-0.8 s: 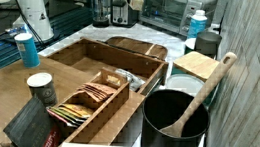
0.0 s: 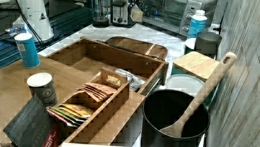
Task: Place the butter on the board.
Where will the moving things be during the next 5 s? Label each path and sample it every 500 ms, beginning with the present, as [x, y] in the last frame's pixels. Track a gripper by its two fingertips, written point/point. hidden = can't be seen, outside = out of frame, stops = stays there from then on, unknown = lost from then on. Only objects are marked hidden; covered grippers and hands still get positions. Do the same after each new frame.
wrapped butter stick: [136, 13] [133, 20] [129, 26] [126, 32] [125, 35] [125, 37] [119, 38] [114, 39] stops
black robot gripper: [130, 14]/[140, 11] [127, 20]/[137, 18] [125, 26]/[133, 25] [122, 33]/[130, 32] [121, 36]/[130, 35] [120, 38]/[129, 37] [113, 39]/[127, 40] [107, 40]/[124, 42] [106, 39]/[126, 41] [107, 38]/[127, 40] [108, 37]/[128, 39]

